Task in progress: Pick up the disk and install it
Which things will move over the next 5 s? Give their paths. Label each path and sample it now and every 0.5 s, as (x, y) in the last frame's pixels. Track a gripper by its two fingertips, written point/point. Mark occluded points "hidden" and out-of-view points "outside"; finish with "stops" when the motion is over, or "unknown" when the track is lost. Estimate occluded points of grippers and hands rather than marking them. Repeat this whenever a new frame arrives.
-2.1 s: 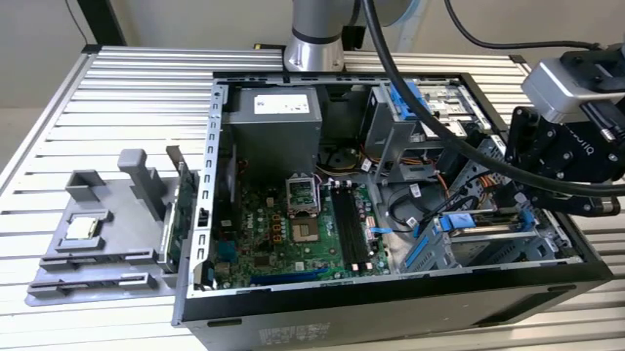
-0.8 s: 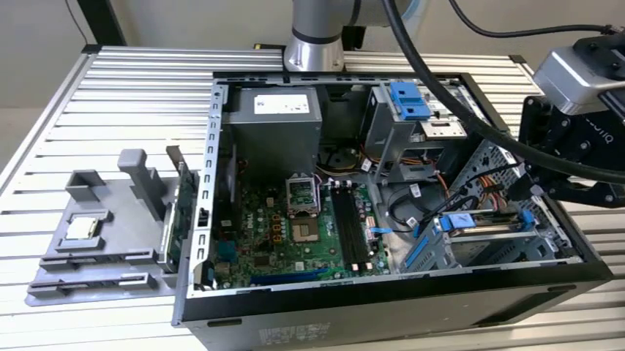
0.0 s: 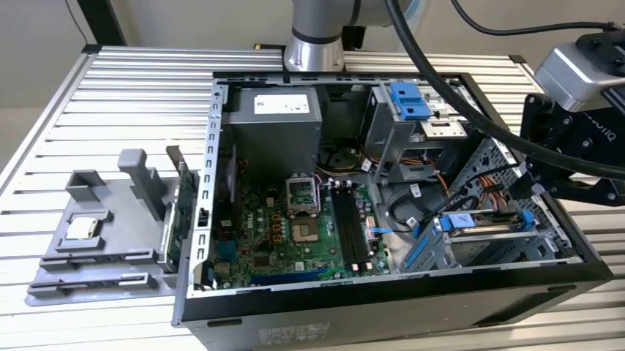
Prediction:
gripper: (519, 195)/(519, 195) (519, 195)/(519, 195) (519, 195)/(519, 195) (519, 195)/(519, 195) (520, 195)/(520, 195) (499, 159)/(563, 220) (497, 160)/(566, 219) (495, 161)/(567, 217) (494, 164)/(570, 216) (494, 167)/(573, 214) (498, 170)/(580, 213)

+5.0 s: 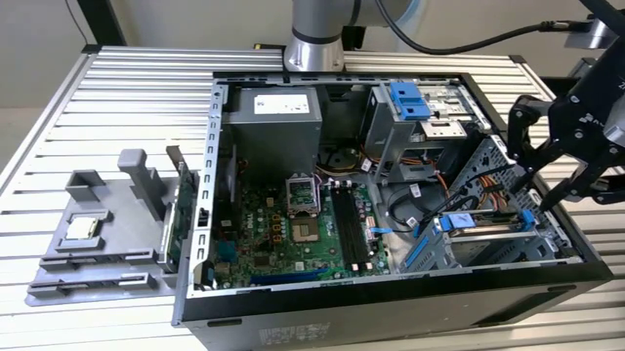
gripper: (498, 170)/(580, 213) (499, 174)/(584, 212) (497, 177)/(582, 210) (500, 178)/(586, 206) (499, 181)/(586, 207) (496, 184)/(584, 210) (494, 185)/(580, 208) (493, 183)/(578, 205) (492, 180)/(577, 202) stops

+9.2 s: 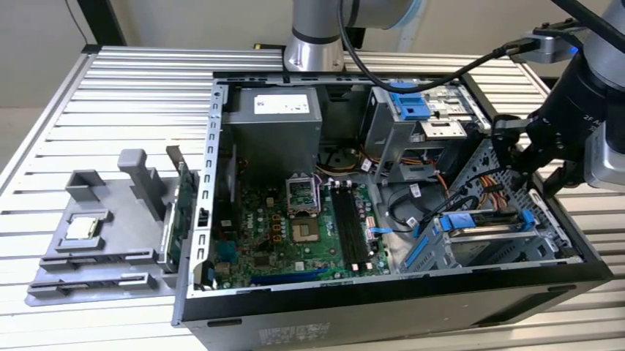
gripper: (494, 175)/(579, 193) (493, 175)/(578, 193) (492, 175)/(577, 192) (492, 174)/(577, 192) (492, 174)/(577, 192) (528, 188)/(528, 188) (528, 188)/(528, 188) (526, 189)/(526, 189) stops

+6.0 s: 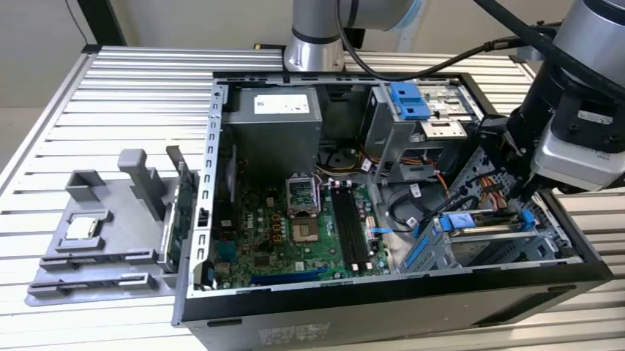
gripper: (519, 195)/(519, 195) (520, 197)/(520, 197) (520, 198)/(520, 198) (518, 198)/(518, 198) (516, 196)/(516, 196) (514, 197)/(514, 197) (515, 197)/(515, 197) (511, 196)/(511, 196) (501, 194)/(501, 194) stops

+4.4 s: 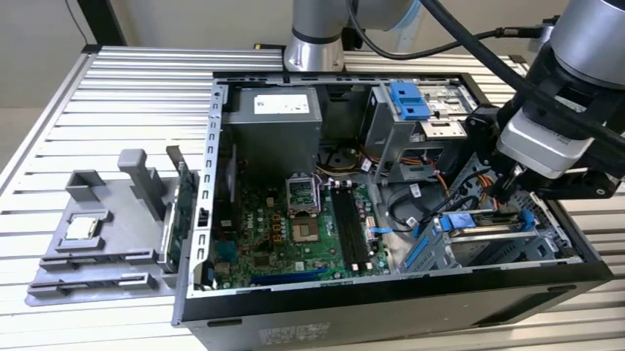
gripper: (500, 196)/(500, 196) (501, 198)/(501, 198) (494, 199)/(494, 199) (487, 195)/(487, 195) stops

